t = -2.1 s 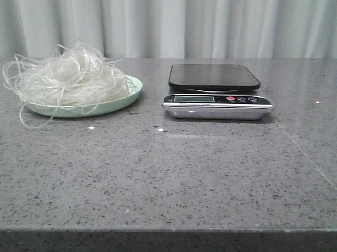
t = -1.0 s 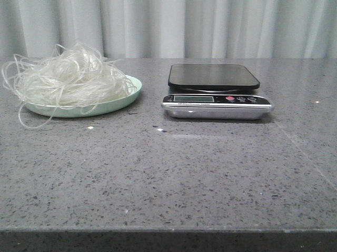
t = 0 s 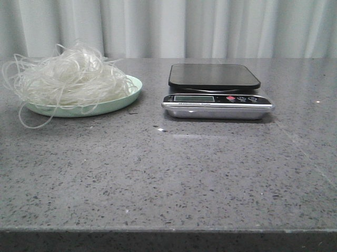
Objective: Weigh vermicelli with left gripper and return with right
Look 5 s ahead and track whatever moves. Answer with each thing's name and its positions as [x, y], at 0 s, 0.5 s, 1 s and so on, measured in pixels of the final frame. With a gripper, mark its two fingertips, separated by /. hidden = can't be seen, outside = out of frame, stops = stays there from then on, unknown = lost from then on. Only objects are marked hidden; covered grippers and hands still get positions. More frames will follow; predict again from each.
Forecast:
white vermicelli bundle: [71, 81] [71, 82] [101, 75] [153, 61] [204, 48] [209, 60] stops
left gripper: outside [34, 43]/[87, 51] [81, 59]/[127, 69] [134, 42]/[171, 50] [187, 26]/[216, 32] [185, 43]/[226, 51] outside outside outside outside outside

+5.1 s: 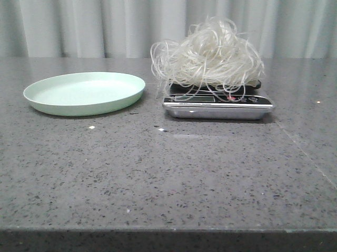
white vermicelli bundle: [209, 59] [209, 59] [209, 59] [209, 59] [209, 59] [207, 50] [205, 39] [131, 64] [81, 81] stops
right gripper: outside outside outside outside [202, 22]/[240, 21] [200, 19]/[232, 19] [198, 16]/[221, 16] [128, 41]/[153, 42] [81, 59]/[107, 60] outside outside

